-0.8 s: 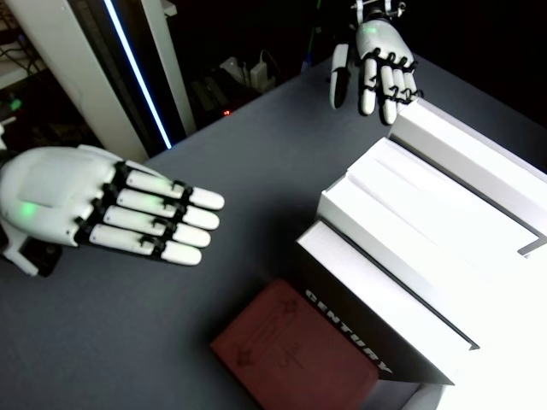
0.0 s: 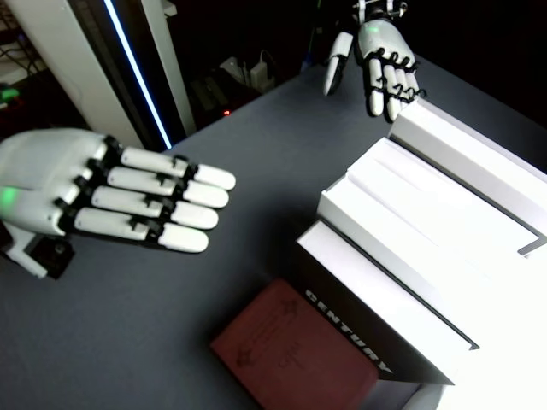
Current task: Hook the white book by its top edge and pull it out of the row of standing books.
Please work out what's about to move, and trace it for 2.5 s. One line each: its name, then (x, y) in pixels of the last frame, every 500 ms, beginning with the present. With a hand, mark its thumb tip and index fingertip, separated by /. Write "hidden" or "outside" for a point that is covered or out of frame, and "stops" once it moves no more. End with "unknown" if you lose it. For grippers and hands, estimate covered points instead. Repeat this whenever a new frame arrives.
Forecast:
white book with dark cover panel: (397, 267) (397, 267) (397, 267) (383, 249) (351, 216) (332, 224)
left robot hand: (162, 178)/(232, 181) (200, 179)/(287, 186) (238, 181)/(342, 191) (242, 164)/(346, 168) (200, 129)/(278, 125) (178, 135)/(236, 156)
right robot hand: (327, 93)/(376, 114) (328, 96)/(376, 119) (329, 98)/(376, 125) (330, 99)/(377, 126) (332, 95)/(380, 121) (333, 91)/(384, 117)

